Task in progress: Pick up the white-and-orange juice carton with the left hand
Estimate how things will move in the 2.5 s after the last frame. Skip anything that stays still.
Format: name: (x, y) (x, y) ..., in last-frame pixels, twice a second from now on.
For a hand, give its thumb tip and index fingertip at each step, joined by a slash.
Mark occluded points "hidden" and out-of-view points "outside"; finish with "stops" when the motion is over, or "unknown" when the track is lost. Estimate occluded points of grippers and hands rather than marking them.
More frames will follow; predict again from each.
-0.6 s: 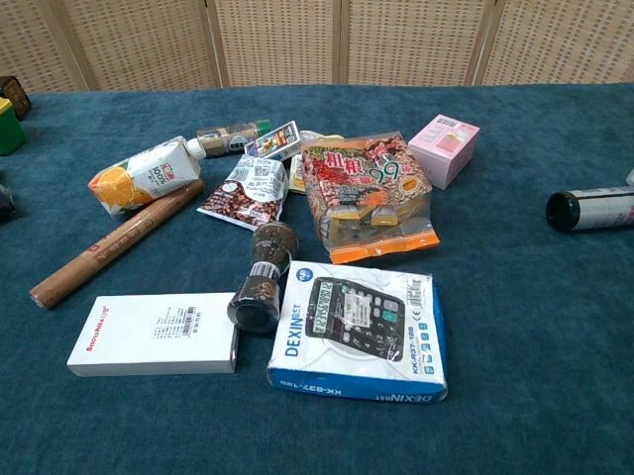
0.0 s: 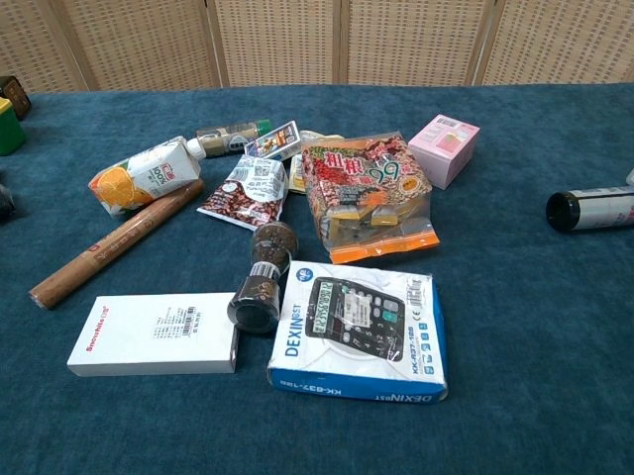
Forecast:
white-and-orange juice carton: (146, 176) (146, 176) (147, 176) (148, 167) (125, 126) hidden
left robot hand: outside (77, 177)/(94, 108) (142, 186)/(148, 129) (179, 178)/(173, 134) (160, 136)/(146, 92) outside

